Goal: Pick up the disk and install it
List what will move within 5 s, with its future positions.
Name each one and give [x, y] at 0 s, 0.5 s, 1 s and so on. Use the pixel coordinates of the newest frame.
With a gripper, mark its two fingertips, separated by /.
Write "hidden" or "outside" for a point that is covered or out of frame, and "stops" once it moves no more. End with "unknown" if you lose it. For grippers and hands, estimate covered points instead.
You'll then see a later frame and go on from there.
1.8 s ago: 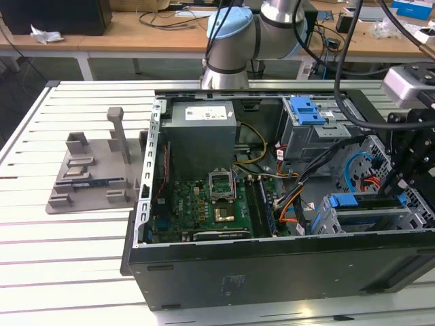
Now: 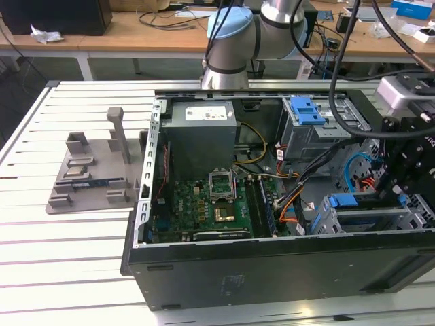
gripper: [384, 189]/[389, 196] [394, 175]/[399, 182] [406, 165]/[406, 165] [409, 162]/[409, 162] [409, 162]/[409, 162] [406, 158]/[412, 166] [384, 151]/[394, 164] [378, 156]/[388, 169] [377, 158]/[386, 170] [381, 163]/[383, 166] [382, 177]/[384, 180]

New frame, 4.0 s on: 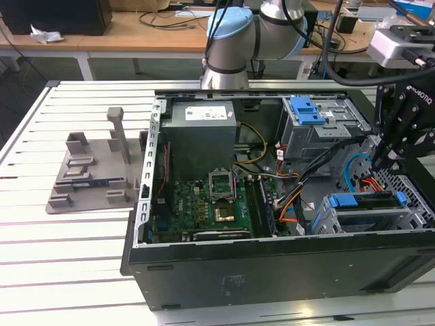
blue SATA cable: [360, 168] [359, 171] [359, 175] [358, 179] stops
gripper: [377, 158]/[386, 170] [381, 163]/[383, 166] [382, 177]/[384, 180] [380, 185]/[382, 188] [379, 187]/[381, 190] [377, 189]/[379, 192] stops

